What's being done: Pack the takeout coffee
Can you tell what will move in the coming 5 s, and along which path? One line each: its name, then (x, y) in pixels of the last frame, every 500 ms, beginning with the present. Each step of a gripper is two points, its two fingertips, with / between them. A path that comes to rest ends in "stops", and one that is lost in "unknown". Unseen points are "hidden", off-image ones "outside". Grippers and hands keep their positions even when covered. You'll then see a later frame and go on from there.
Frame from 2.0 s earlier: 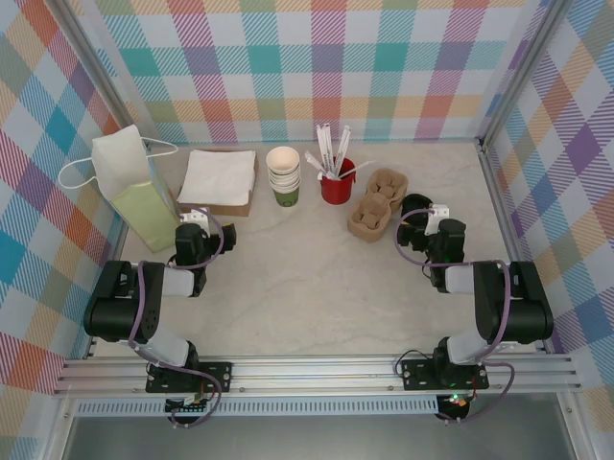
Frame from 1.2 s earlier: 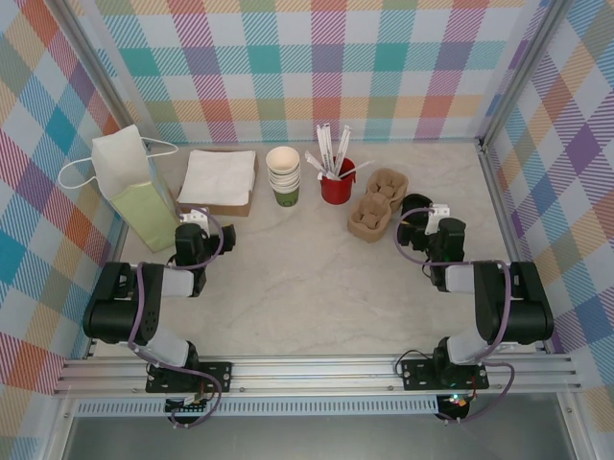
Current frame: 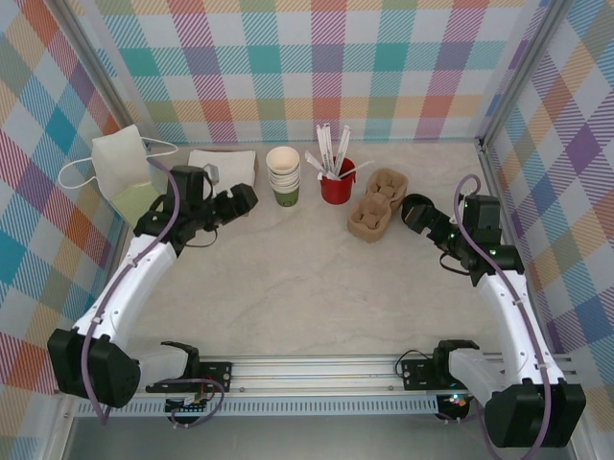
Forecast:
green paper cup: (284, 168) (284, 168) (284, 168) (284, 168) (285, 168) (287, 167) (286, 166) (286, 163) (286, 159) (283, 146) (268, 151)
robot's left gripper: (230, 211)/(254, 198) (242, 174)/(263, 161) (241, 152)/(264, 141) (251, 157)/(270, 150) (260, 159)/(272, 155) (270, 162)/(277, 160) (269, 158)/(276, 156) (271, 158)/(272, 158) (272, 157)/(272, 157) (265, 140)/(265, 140) (245, 142)/(245, 142)
robot's right gripper: (413, 216)/(440, 234) (411, 220)/(437, 240) (411, 222)/(437, 242) stops

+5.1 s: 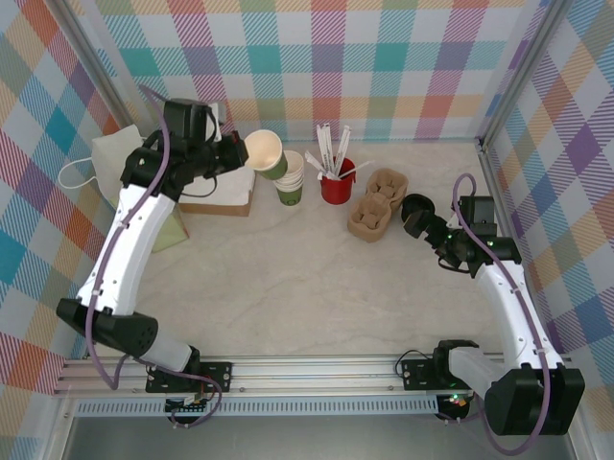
green paper cup: (265, 154) (288, 206) (299, 221) (310, 236) (318, 248) stops
robot's left gripper: (245, 151)/(245, 151) (269, 201)/(269, 201) (288, 220)/(288, 220) (302, 233)/(302, 233) (301, 239)/(305, 239) (283, 231)/(303, 230) (250, 221)/(280, 219) (243, 226)/(274, 223) stops
robot's right gripper: (410, 225)/(437, 245) (411, 223)/(438, 243) (410, 224)/(437, 244) (407, 227)/(434, 246) (408, 230)/(436, 247) (406, 231)/(439, 239) (403, 218)/(426, 219) (402, 212)/(420, 212) (401, 212)/(415, 212) (402, 214)/(410, 214) (405, 212)/(407, 212)

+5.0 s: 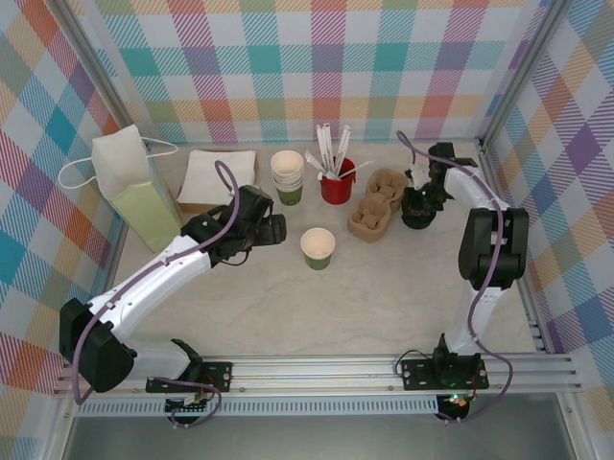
black cup lid: (417, 208) (407, 204) (397, 200) (375, 199) (354, 198) (332, 197) (330, 196) (328, 195) (328, 197) (329, 200) (329, 202)
robot's left gripper: (245, 228)/(276, 225) (251, 222)/(284, 220) (271, 214)/(301, 204) (306, 208)/(319, 187) (318, 215)/(325, 189) (322, 211)/(326, 185) (323, 212)/(325, 185) (325, 213)/(326, 183) (326, 211)/(326, 184) (327, 214)/(327, 187) (323, 218)/(326, 191)
robot's right gripper: (405, 212)/(407, 212) (409, 206)/(410, 206) (386, 201)/(387, 201) (344, 211)/(344, 211) (331, 204)/(332, 204) (327, 203)/(327, 202) (325, 200)/(325, 200) (323, 198)/(323, 198) (321, 199)/(322, 199) (318, 204)/(321, 201) (320, 207)/(320, 207)

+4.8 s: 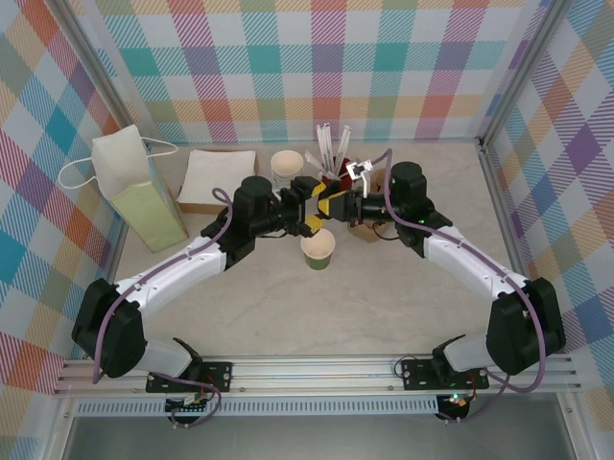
black cup lid: (329, 200) (330, 205) (328, 209) (324, 211) (320, 212) (316, 213) (313, 213) (309, 213) (312, 209) stops
robot's left gripper: (325, 216)/(326, 189) (317, 223)/(323, 193) (295, 215)/(309, 185) (300, 219)/(322, 199) (311, 219)/(327, 205) (311, 216)/(323, 208) (309, 215)/(315, 212) (301, 214)/(306, 212) (303, 211)/(308, 207) (307, 212)/(311, 208) (305, 213)/(313, 205)
robot's right gripper: (319, 205)/(320, 204) (322, 212)/(323, 212) (321, 218)/(321, 217) (318, 223)/(318, 222) (312, 221)/(312, 220) (311, 223)/(311, 222) (310, 225)/(311, 223) (319, 230)/(332, 211) (313, 248)/(328, 212) (307, 233)/(318, 205) (311, 223)/(315, 214)

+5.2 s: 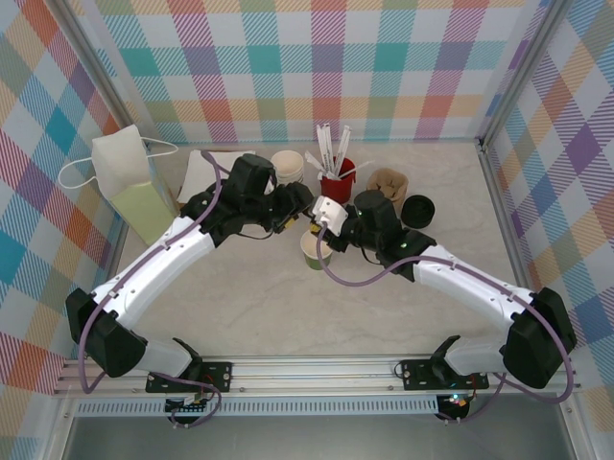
black cup lid: (315, 211) (327, 213) (339, 215) (344, 218) (339, 222) (334, 222) (331, 225) (326, 232) (319, 241) stops
robot's left gripper: (298, 215)/(313, 202) (262, 208)/(289, 195) (282, 201)/(310, 220) (311, 205)/(330, 241) (323, 206)/(338, 239) (328, 208)/(340, 240) (328, 212)/(338, 240) (321, 222)/(329, 249) (316, 229)/(319, 257) stops
robot's right gripper: (312, 224)/(316, 216) (337, 224)/(342, 218) (347, 214)/(352, 212) (341, 221)/(344, 220) (336, 226)/(339, 226) (332, 226)/(334, 225) (329, 229)/(332, 229) (331, 226)/(344, 225) (372, 227)/(400, 229) (382, 240)/(414, 241) (383, 242)/(414, 242)

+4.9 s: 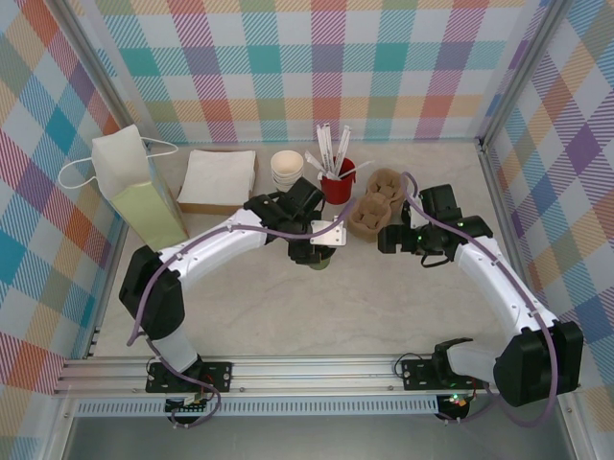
robot's left gripper: (319, 229)/(317, 255) (319, 229)/(317, 257) (317, 224)/(316, 253) (315, 223)/(315, 252) (308, 215)/(312, 247) (286, 214)/(308, 234) (286, 234)/(311, 235) (290, 243)/(313, 242) stops
robot's right gripper: (383, 242)/(414, 243) (382, 241)/(413, 242) (381, 243)/(412, 243) (380, 243)/(411, 243) (371, 241)/(398, 243) (354, 240)/(377, 245) (333, 232)/(355, 238) (324, 227)/(343, 232) (321, 231)/(339, 236) stops

